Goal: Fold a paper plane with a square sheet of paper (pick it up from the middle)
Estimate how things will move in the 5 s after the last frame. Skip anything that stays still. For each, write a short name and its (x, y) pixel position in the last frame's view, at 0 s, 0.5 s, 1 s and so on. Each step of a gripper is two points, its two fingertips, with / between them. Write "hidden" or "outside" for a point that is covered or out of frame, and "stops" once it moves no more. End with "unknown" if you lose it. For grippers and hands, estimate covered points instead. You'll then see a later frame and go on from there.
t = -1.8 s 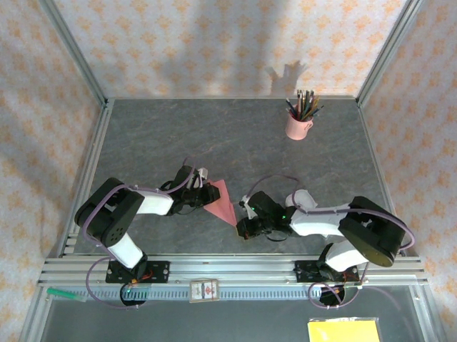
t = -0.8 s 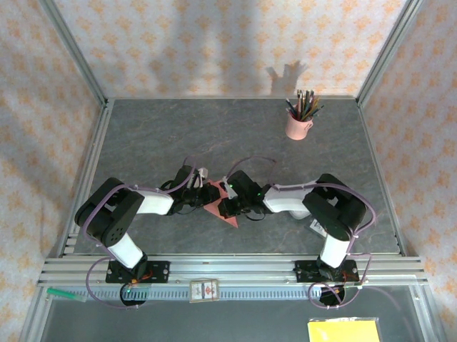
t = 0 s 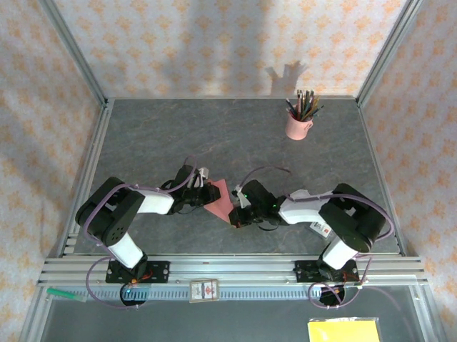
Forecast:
robot's left gripper: (218, 195)/(220, 194) (218, 195)/(220, 194) (218, 195)/(220, 194) (218, 194)/(221, 193) (217, 194)/(221, 193) (222, 200)/(223, 199) (226, 206)/(227, 206) (227, 205)/(228, 205) (225, 202)/(225, 201) (221, 193)/(222, 193) (214, 181)/(215, 180)
robot's right gripper: (230, 220)/(230, 220) (235, 223)/(235, 223) (222, 212)/(222, 212) (229, 217)/(229, 217) stops

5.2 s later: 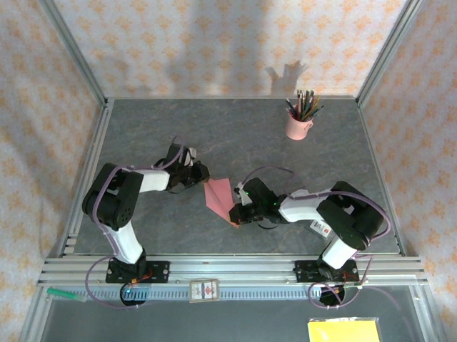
pink folded paper: (220, 199) (224, 201) (224, 201) (223, 201) (223, 201) (249, 173) (253, 181) (246, 189) (242, 191) (240, 191) (238, 193)
robot's left gripper: (208, 175)/(209, 174) (202, 176)/(206, 174) (202, 179)/(206, 176) (202, 179)/(206, 176) (202, 179)/(206, 176) (201, 174)/(205, 171) (193, 171)/(197, 168) (188, 171)/(193, 168) (202, 179)/(206, 177) (213, 191)/(215, 190) (215, 193)/(216, 193)
robot's right gripper: (230, 218)/(230, 218) (230, 200)/(235, 200) (232, 203)/(240, 203) (230, 204)/(234, 204) (228, 205)/(230, 205) (247, 179)/(247, 179) (251, 189)/(251, 189) (227, 203)/(233, 201) (246, 192)/(251, 192) (245, 199)/(246, 199) (241, 201)/(242, 201)

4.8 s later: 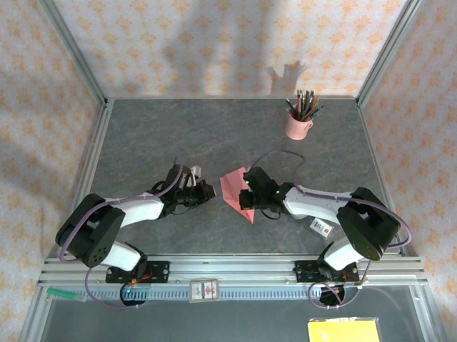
robot's left gripper: (215, 193)/(216, 193) (215, 195)/(216, 195) (222, 196)/(223, 196) (232, 193)/(232, 193) (237, 189)/(237, 189) (242, 188)/(242, 188) stops
robot's right gripper: (242, 200)/(243, 200) (239, 204)/(240, 204) (239, 210)/(240, 210) (238, 207)/(239, 207) (243, 194)/(247, 194) (253, 190)/(260, 192) (252, 190)/(261, 193) (251, 190)/(259, 194) (253, 193)/(259, 197) (251, 191)/(256, 196) (255, 193)/(260, 197)

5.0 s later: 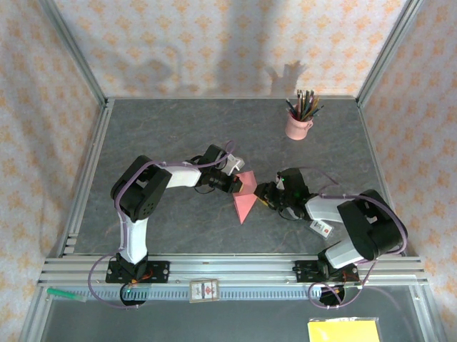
pink folded paper: (245, 194) (245, 194) (245, 194) (245, 193) (246, 192) (247, 191) (247, 191) (245, 189) (242, 185) stops
robot's left gripper: (242, 188)/(242, 188) (242, 188)/(242, 188) (242, 188)/(242, 188) (242, 188)/(242, 188) (242, 188)/(242, 188) (240, 188)/(243, 188) (235, 192)/(237, 191) (244, 205)/(245, 205) (246, 208)/(247, 208) stops
robot's right gripper: (255, 193)/(260, 197) (253, 192)/(257, 196) (252, 193)/(256, 196) (249, 198)/(251, 200) (249, 197)/(250, 198) (252, 197)/(252, 197) (255, 195)/(255, 195) (254, 195)/(254, 195) (248, 192)/(248, 192) (248, 187)/(250, 189) (249, 188)/(251, 190)

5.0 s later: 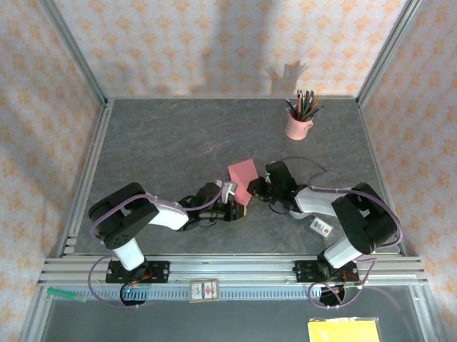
robot's left gripper: (245, 210)/(246, 210) (247, 204)/(248, 204) (245, 205)/(246, 205) (245, 205)/(246, 205) (242, 203)/(246, 204) (239, 194)/(249, 199) (239, 188)/(251, 195) (240, 190)/(250, 196) (242, 191)/(248, 194) (244, 192)/(248, 194) (240, 196)/(244, 199)
robot's right gripper: (249, 188)/(251, 190) (248, 188)/(251, 190) (251, 186)/(253, 187) (252, 178)/(254, 179) (254, 179)/(254, 179) (255, 181)/(255, 181) (255, 183)/(255, 183) stops

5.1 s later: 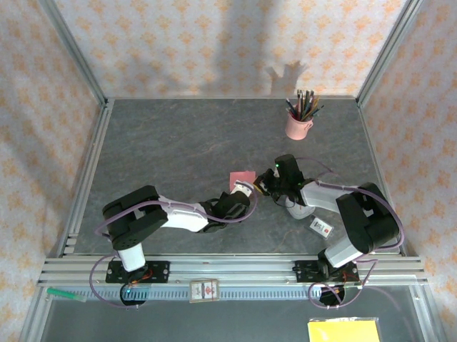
pink folded paper: (242, 190) (242, 190) (242, 191) (241, 190) (242, 191) (242, 191) (242, 192) (241, 192) (240, 195) (242, 199) (246, 208)
robot's left gripper: (239, 196)/(244, 199) (240, 196)/(244, 198) (240, 196)/(244, 198) (234, 193)/(245, 201) (235, 192)/(246, 200) (238, 195)/(242, 198) (241, 198)/(242, 199) (242, 200)/(245, 202) (242, 201)/(242, 201) (241, 207)/(242, 207) (245, 215)/(245, 216)
robot's right gripper: (255, 184)/(255, 185) (253, 184)/(256, 187) (253, 187)/(253, 187) (252, 185)/(252, 185) (251, 185)/(251, 185) (251, 186)/(251, 186) (251, 185)/(251, 186) (251, 185)/(251, 186) (251, 183)/(253, 185) (258, 174)/(261, 177) (254, 172)/(259, 173)

